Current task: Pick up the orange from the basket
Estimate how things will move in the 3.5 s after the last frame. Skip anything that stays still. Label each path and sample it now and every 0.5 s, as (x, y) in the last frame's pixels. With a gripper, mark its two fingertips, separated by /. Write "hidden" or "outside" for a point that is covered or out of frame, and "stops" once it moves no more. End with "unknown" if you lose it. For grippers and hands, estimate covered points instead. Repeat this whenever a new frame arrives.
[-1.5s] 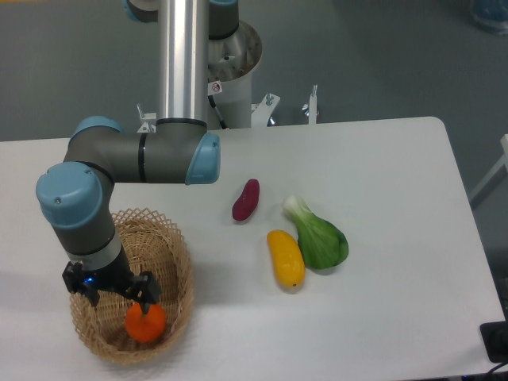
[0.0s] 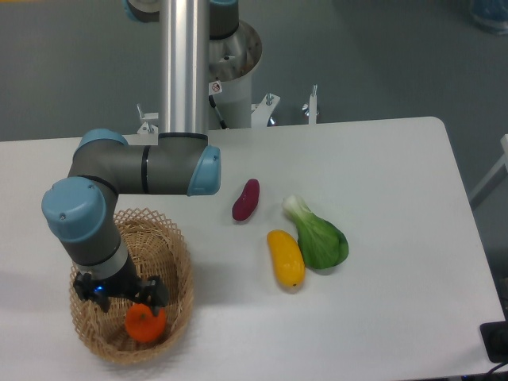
orange: (145, 322) (145, 322) (145, 322) (145, 322) (144, 323) (167, 299) (201, 271) (228, 253)
gripper: (150, 313)/(104, 308) (167, 315)/(122, 316) (164, 317)/(119, 319) (162, 319)/(122, 321) (158, 320)/(127, 321) (167, 309)/(132, 309) (223, 268)/(188, 261) (253, 248)/(217, 239)

